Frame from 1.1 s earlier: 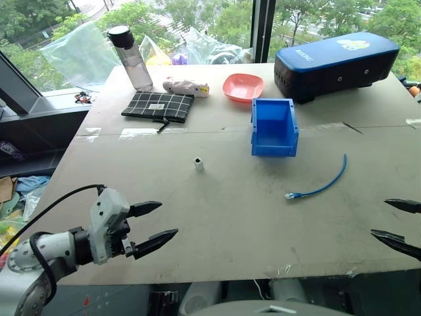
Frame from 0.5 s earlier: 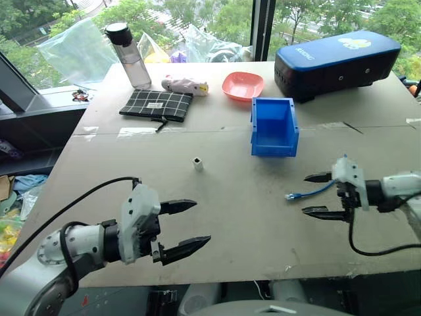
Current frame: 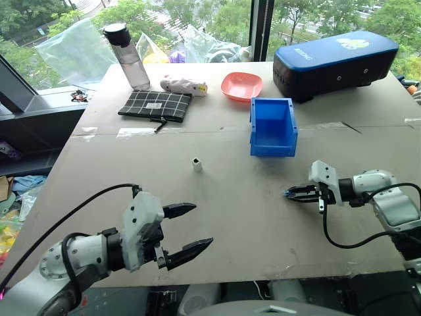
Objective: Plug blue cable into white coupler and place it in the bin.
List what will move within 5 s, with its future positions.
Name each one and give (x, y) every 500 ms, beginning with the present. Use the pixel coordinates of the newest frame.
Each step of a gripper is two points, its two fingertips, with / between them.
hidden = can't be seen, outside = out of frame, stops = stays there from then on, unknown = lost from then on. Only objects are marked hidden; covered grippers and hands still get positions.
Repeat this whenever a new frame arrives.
blue ethernet cable: (325, 186) (300, 190) (276, 191) (276, 168) (283, 137) (284, 139) (287, 139) (289, 140) (299, 136) (295, 130) (271, 133)
white coupler: (198, 165) (198, 165) (198, 165) hidden hidden hidden (198, 165) (198, 165) (211, 170) (237, 181) (247, 188)
left gripper: (197, 206)/(214, 238) (212, 197)/(226, 227) (232, 189)/(241, 217) (241, 179)/(244, 192) (247, 163)/(249, 166) (243, 160)/(248, 165) (210, 152)/(227, 167) (188, 149)/(204, 163) (212, 167)/(216, 174) (239, 178)/(241, 187) (248, 185)/(250, 195)
right gripper: (286, 190)/(286, 197) (283, 195)/(282, 211) (286, 201)/(283, 227) (279, 192)/(272, 214) (258, 168)/(251, 180) (250, 151)/(247, 154) (251, 153)/(249, 156) (253, 154)/(251, 158) (260, 153)/(259, 157) (260, 157)/(258, 162) (250, 171)/(248, 177)

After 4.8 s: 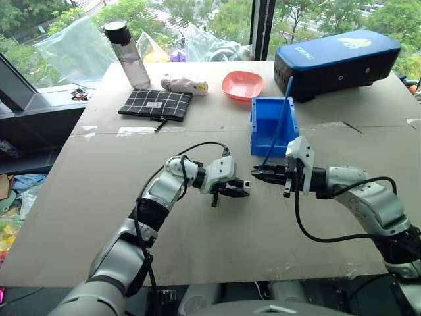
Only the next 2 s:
blue ethernet cable: (278, 129) (264, 137) (259, 139) (260, 130) (299, 81)
white coupler: (247, 188) (247, 189) (247, 190) (252, 180) (273, 130)
left gripper: (248, 185)/(250, 195) (248, 186)/(250, 196) (248, 187)/(250, 197) (244, 184)/(249, 196) (221, 164)/(238, 187)
right gripper: (253, 167)/(251, 172) (246, 176)/(245, 182) (245, 180)/(245, 187) (249, 170)/(249, 177) (275, 115)/(273, 119)

